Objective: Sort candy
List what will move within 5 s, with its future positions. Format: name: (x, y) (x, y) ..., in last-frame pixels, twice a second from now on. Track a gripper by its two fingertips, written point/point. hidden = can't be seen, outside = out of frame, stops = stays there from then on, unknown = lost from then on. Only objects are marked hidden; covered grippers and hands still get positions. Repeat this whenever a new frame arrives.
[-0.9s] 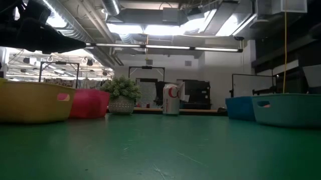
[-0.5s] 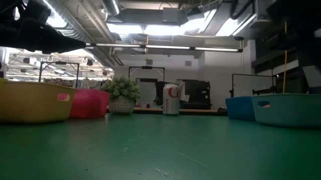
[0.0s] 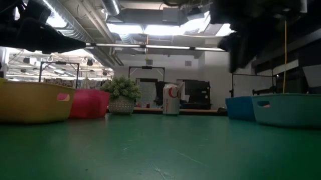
robot's right gripper: (247, 69)/(236, 73) (213, 59)/(212, 60) (229, 12)/(229, 12) outside (274, 14)/(274, 14) (272, 20)/(272, 20) (267, 39)/(266, 39) (254, 46)/(254, 46) (253, 50)/(253, 50) stops

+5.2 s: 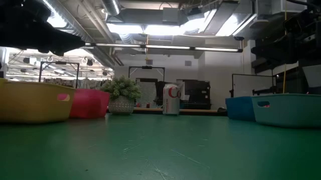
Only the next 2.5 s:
robot's left gripper: (85, 42)/(81, 39) (79, 39)/(72, 34) stops

